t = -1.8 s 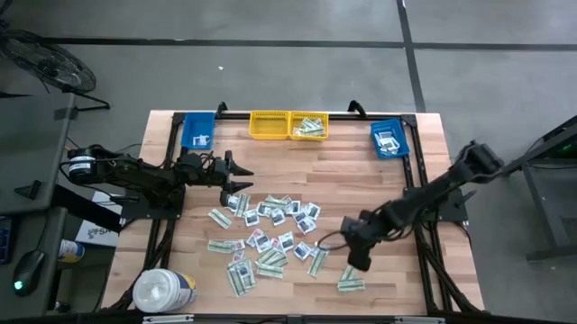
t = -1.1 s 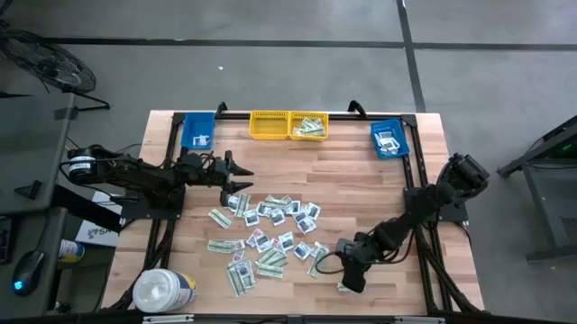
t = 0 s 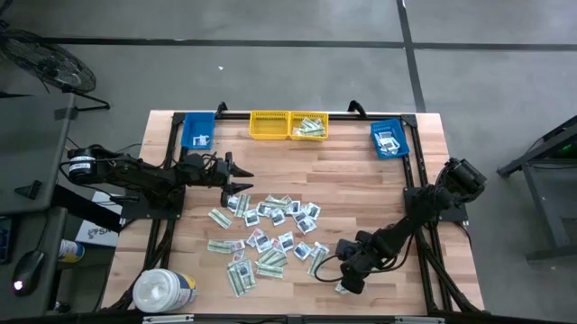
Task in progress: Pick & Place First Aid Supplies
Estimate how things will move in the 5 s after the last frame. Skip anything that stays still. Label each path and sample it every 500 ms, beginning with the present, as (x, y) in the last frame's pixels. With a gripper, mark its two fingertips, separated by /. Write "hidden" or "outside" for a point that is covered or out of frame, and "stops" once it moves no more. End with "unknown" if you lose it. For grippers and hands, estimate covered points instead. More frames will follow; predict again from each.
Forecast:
green-striped bandage packet: hidden hidden hidden (348, 278) (348, 278) (346, 276) hidden hidden (309, 159) (313, 136) (312, 120)
robot's left gripper: (255, 176)/(254, 185) (254, 177)/(254, 186) (254, 179)/(253, 188) (254, 180)/(253, 189) (254, 180)/(253, 189) (254, 180)/(253, 189) (253, 180)/(253, 189) (248, 178)/(248, 187) (244, 175)/(244, 185) (243, 183)/(242, 193) (241, 182)/(239, 192)
robot's right gripper: (347, 273)/(351, 263) (346, 276)/(349, 266) (347, 281)/(350, 272) (348, 278)/(349, 274) (348, 276)/(348, 276) (344, 268)/(344, 268) (344, 252)/(344, 252) (341, 213)/(341, 213) (331, 162)/(331, 162) (323, 118)/(323, 118) (314, 116)/(314, 116)

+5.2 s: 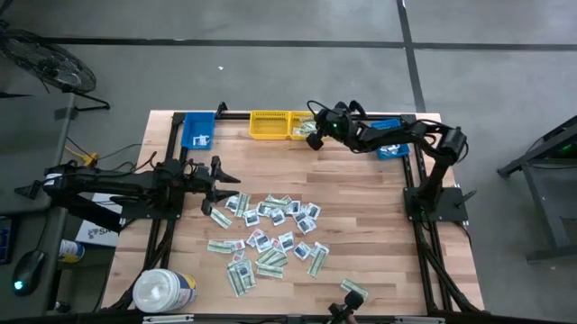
robot's left gripper: (240, 182)/(239, 192) (241, 183)/(239, 193) (236, 193)/(235, 202) (234, 195)/(233, 204) (234, 190)/(233, 199) (232, 181)/(232, 190) stops
robot's right gripper: (313, 119)/(313, 119) (313, 120)/(314, 118) (314, 121)/(320, 115) (323, 146)/(328, 139) (329, 172)/(332, 164) (331, 193)/(335, 185) (331, 234)/(333, 226) (327, 251)/(331, 245) (328, 253)/(332, 248) (324, 258)/(329, 254) (323, 256)/(327, 252)

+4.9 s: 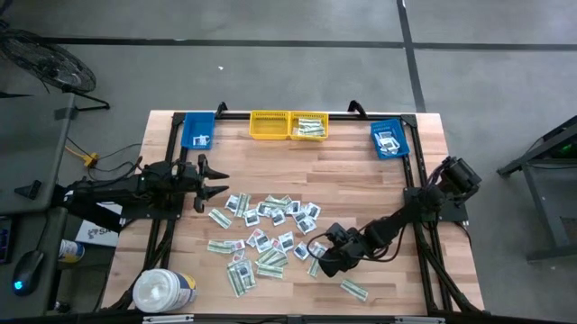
robot's right gripper: (323, 258)/(328, 253) (322, 256)/(327, 252) (320, 260)/(325, 256) (319, 261)/(324, 256) (317, 262)/(321, 257) (315, 260)/(319, 255) stops

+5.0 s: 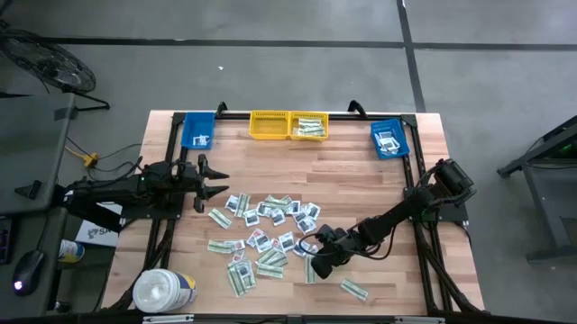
green-striped bandage packet: (310, 269) (310, 271) (310, 271) (310, 272) (306, 237) (305, 184) (309, 144) (312, 120) (308, 117) (310, 120) (311, 122)
robot's right gripper: (312, 262)/(316, 257) (310, 262)/(313, 257) (312, 260)/(313, 259) (312, 260)/(312, 260) (309, 233)/(309, 233) (305, 178)/(305, 178) (313, 129)/(313, 129) (319, 116)/(320, 116) (314, 113)/(314, 113) (309, 117)/(313, 116) (302, 121)/(310, 118)

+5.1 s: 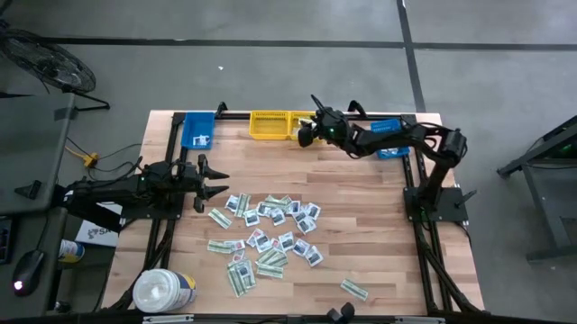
green-striped bandage packet: (354, 290) (354, 290) (354, 290) (354, 290) (354, 290) (354, 290) (354, 290) (354, 290) (346, 287) (335, 288) (333, 288)
robot's right gripper: (300, 122)/(309, 118) (310, 147)/(318, 139) (335, 201)/(341, 190) (348, 241)/(353, 231) (365, 290)/(371, 281) (364, 299)/(372, 292) (366, 304)/(374, 299) (363, 302)/(370, 298) (354, 294)/(361, 290) (343, 292)/(349, 289) (338, 288)/(343, 285)

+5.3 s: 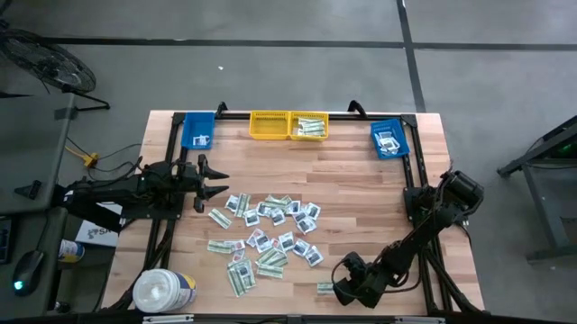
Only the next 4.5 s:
green-striped bandage packet: (331, 288) (329, 286) (324, 274) (315, 243) (308, 205) (305, 167) (308, 132) (314, 115) (309, 121) (309, 122)
robot's right gripper: (336, 286)/(341, 282) (337, 280)/(338, 279) (332, 273)/(332, 273) (322, 256)/(322, 256) (312, 211)/(312, 211) (309, 164)/(309, 164) (322, 130)/(322, 130) (318, 119)/(318, 119) (314, 123)/(314, 123) (312, 125)/(315, 124)

